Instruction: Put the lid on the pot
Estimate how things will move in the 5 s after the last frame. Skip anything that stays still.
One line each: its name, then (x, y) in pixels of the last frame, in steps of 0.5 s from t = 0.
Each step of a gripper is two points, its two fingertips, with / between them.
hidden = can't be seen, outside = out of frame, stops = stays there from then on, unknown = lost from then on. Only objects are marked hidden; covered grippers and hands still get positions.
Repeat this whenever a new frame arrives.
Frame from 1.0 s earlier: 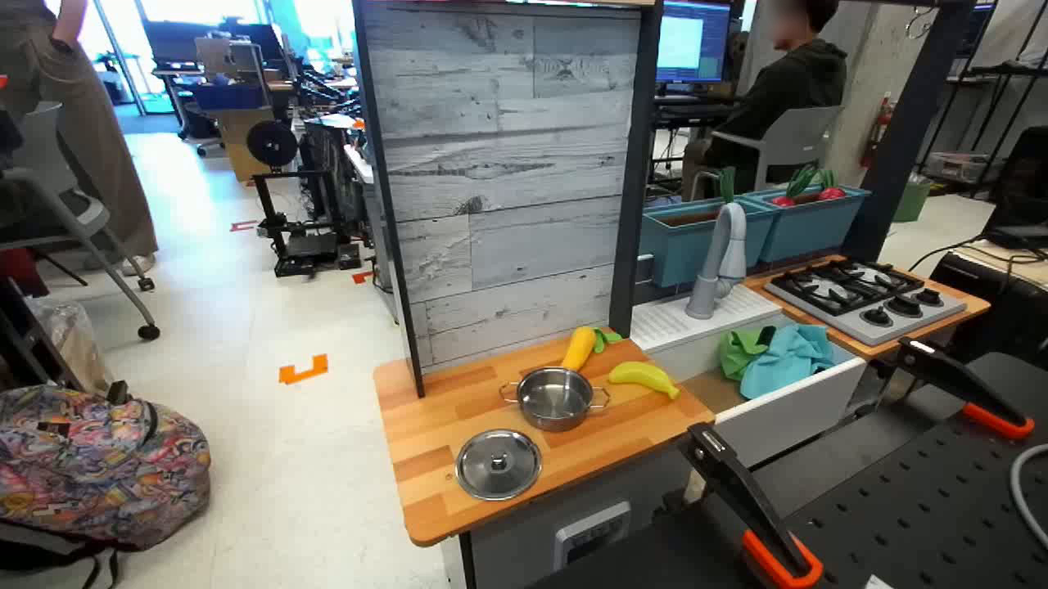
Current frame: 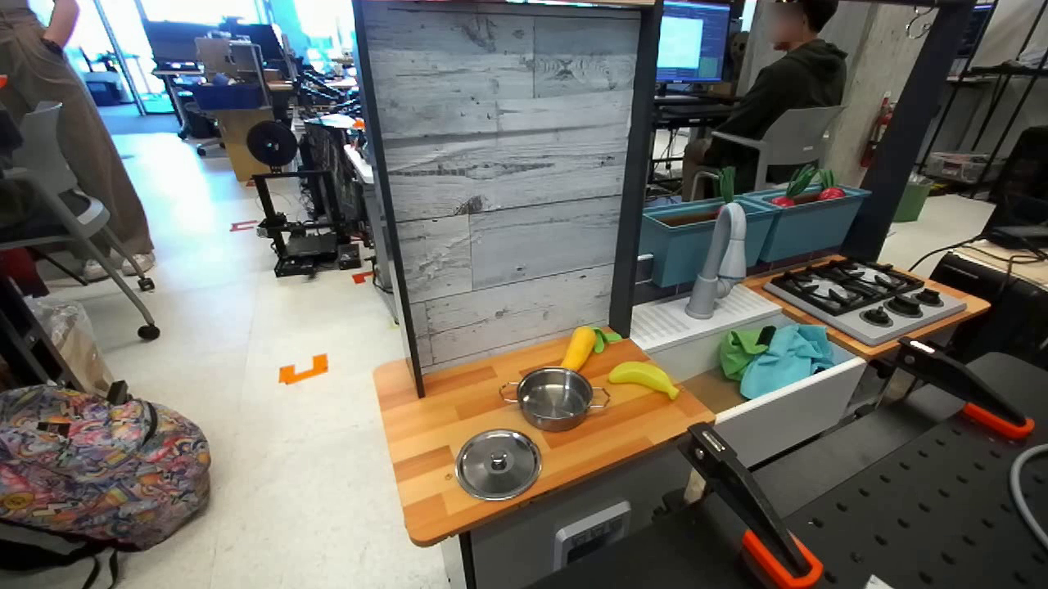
gripper: outside outside (913, 13)/outside (758, 204)/(695, 205) (722, 300)/(664, 311) (713, 311)/(656, 325) (703, 330)/(646, 347) (644, 395)/(585, 422) (592, 429)/(531, 464) (559, 425)/(500, 462) (539, 442)/(480, 481)

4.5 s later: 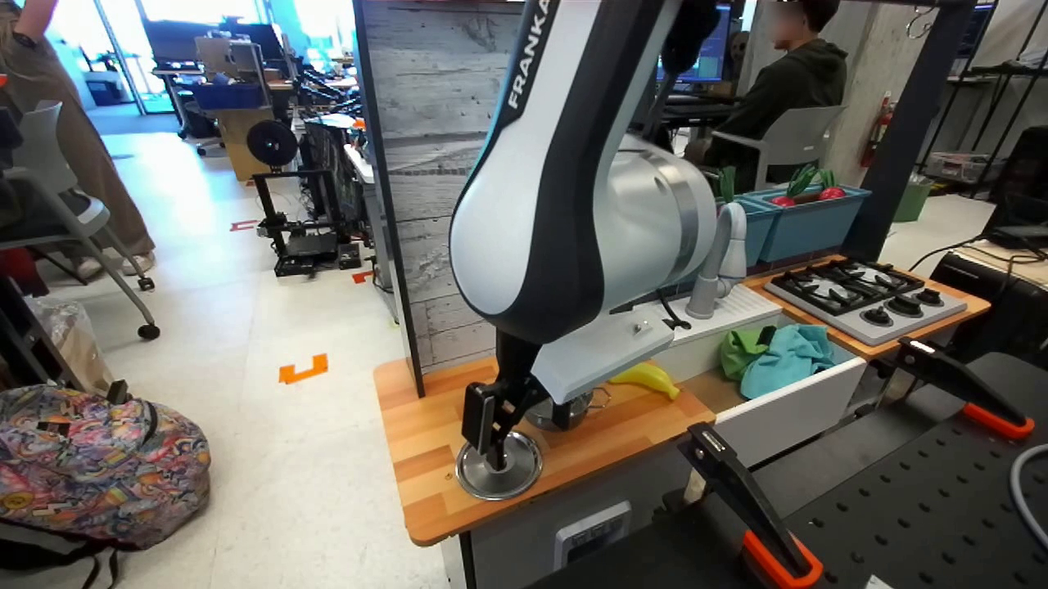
round steel pot lid: (498, 465) (495, 465) (491, 466) (490, 458) (488, 463) (475, 471) (503, 431) (551, 382) (560, 370) (557, 377) (551, 388)
gripper: (558, 426)/(499, 463) (537, 443)/(480, 482) (515, 457)/(488, 476) (499, 458)/(498, 459) (497, 461)/(496, 462) (481, 472)/(480, 473) (515, 428)/(514, 429) (563, 380)/(562, 381) (574, 364)/(573, 365) (563, 383)/(562, 384) (557, 389)/(556, 389)

